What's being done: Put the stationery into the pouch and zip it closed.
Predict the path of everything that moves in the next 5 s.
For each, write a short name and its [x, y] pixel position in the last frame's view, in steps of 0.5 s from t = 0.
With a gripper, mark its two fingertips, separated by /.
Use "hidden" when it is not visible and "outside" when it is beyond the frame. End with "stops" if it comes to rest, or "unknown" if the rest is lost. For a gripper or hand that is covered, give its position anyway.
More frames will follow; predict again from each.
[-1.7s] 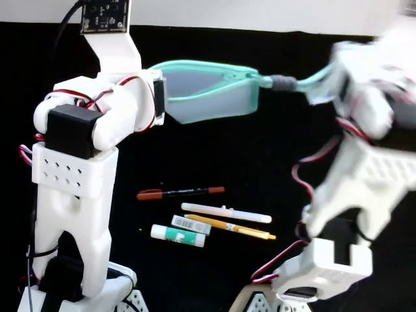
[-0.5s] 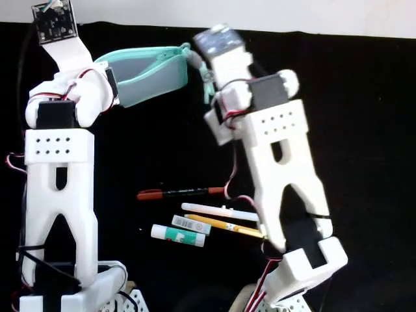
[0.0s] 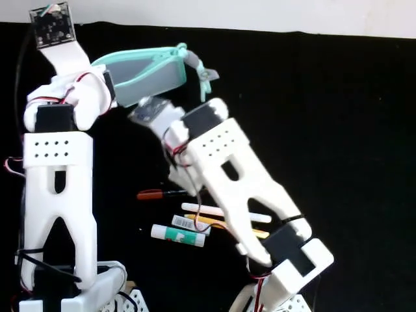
mint mesh zipper pouch: [141, 76] [137, 75] [134, 73] [134, 73] [134, 73] [134, 73] [134, 73] [134, 73] [134, 73] [142, 82] [144, 84]
green and white glue stick: [177, 235] [177, 235] [177, 235] [177, 235] [177, 235] [176, 235] [178, 203] [181, 162] [185, 121] [167, 51] [139, 37]
left gripper: [98, 78]/[94, 71] [93, 78]/[90, 71] [88, 78]/[85, 71] [88, 78]/[85, 71] [88, 78]/[85, 71] [88, 78]/[85, 71] [88, 78]/[85, 71] [88, 78]/[85, 71] [88, 78]/[85, 71] [97, 80]/[95, 72] [100, 78]/[98, 71]
right gripper: [194, 181]/[200, 166] [182, 210]/[188, 193] [170, 239]/[176, 220] [170, 242]/[175, 222] [172, 244]/[176, 225] [172, 242]/[176, 227] [173, 205]/[181, 194] [175, 159]/[186, 151] [176, 113]/[192, 109] [154, 41]/[175, 37] [126, 27]/[147, 22]

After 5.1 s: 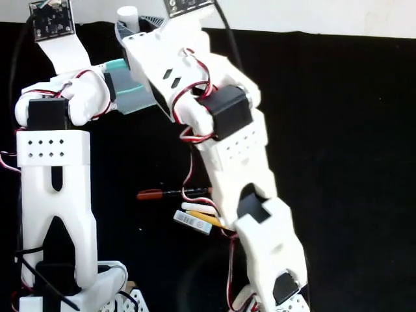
green and white glue stick: [133, 38] [131, 47] [128, 56] [129, 62] [129, 67] [129, 74] [137, 88] [145, 98] stops
left gripper: [101, 77]/[98, 70] [102, 76]/[99, 69] [103, 75]/[101, 67] [104, 70]/[101, 63] [102, 67]/[99, 60] stops
right gripper: [120, 27]/[141, 22] [118, 39]/[138, 33] [115, 51]/[135, 45] [116, 59]/[135, 53] [116, 65]/[135, 59] [115, 75]/[135, 67] [120, 74]/[140, 65] [128, 74]/[148, 64] [139, 84]/[156, 74] [157, 127]/[173, 116] [178, 183]/[191, 170]

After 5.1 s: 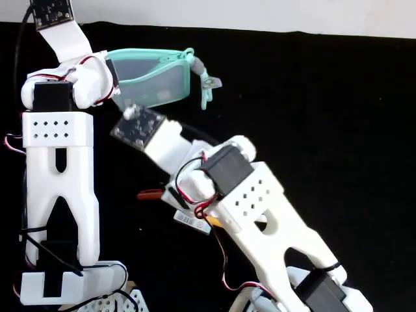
eraser with barcode sleeve: [192, 222] [192, 222] hidden hidden hidden hidden hidden [195, 214] [194, 158] [171, 93] [152, 43]
white pen: [226, 213] hidden hidden [226, 213] hidden hidden hidden [232, 203] stops
right gripper: [183, 194]/[194, 181] [188, 217]/[198, 202] [187, 224]/[197, 209] [188, 229]/[197, 213] [188, 230]/[196, 215] [188, 229]/[196, 215] [188, 228]/[195, 216] [188, 214]/[196, 205] [186, 153]/[197, 147] [162, 84]/[177, 78] [141, 32]/[159, 26]

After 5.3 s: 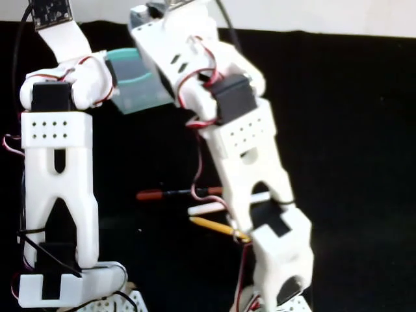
mint mesh zipper pouch: [148, 79] [143, 78] [141, 77] stops
eraser with barcode sleeve: [143, 27] [127, 40] [119, 49] [115, 52] [117, 46] [124, 48] [131, 55] hidden [143, 84] stops
left gripper: [103, 66]/[101, 59] [97, 66]/[94, 59] [94, 66]/[92, 59] stops
right gripper: [132, 16]/[150, 10] [116, 33]/[133, 26] [108, 43]/[125, 37] [104, 51]/[122, 43] [105, 49]/[126, 40] [110, 49]/[131, 41] [128, 62]/[147, 54] [153, 71]/[171, 63] [173, 65]/[190, 58] [198, 126]/[208, 113] [212, 174]/[217, 159]

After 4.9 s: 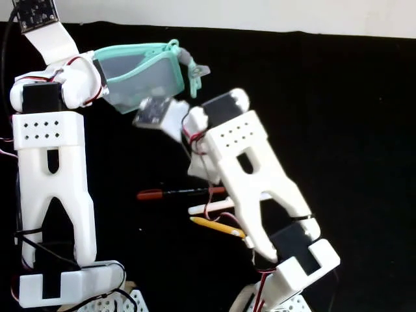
white pen: [232, 203] [232, 203] [232, 203] [232, 203] [230, 203] [226, 208] [222, 214] stops
right gripper: [211, 168]/[217, 153] [217, 200]/[218, 184] [218, 209]/[218, 193] [216, 213]/[216, 198] [214, 210]/[214, 202] [210, 187]/[212, 180] [207, 164]/[210, 158] [202, 178]/[209, 167] [197, 214]/[205, 200] [197, 217]/[203, 204] [199, 207]/[203, 199]

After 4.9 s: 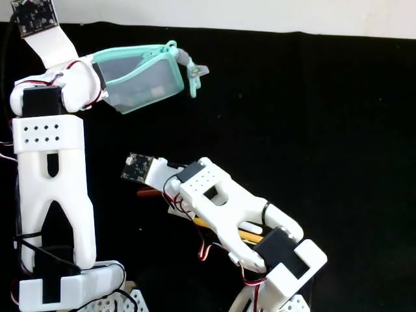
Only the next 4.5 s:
white pen: [219, 216] hidden hidden [198, 55] [159, 19] [140, 26] [120, 29] [123, 55] [129, 74] [133, 80]
right gripper: [198, 213]/[203, 205] [200, 182]/[205, 175] [188, 105]/[196, 100] [175, 24]/[188, 20] [133, 1]/[148, 0] [104, 1]/[118, 0] [83, 2]/[98, 0] [96, 29]/[109, 25] [112, 48]/[128, 41] [144, 31]/[164, 24]

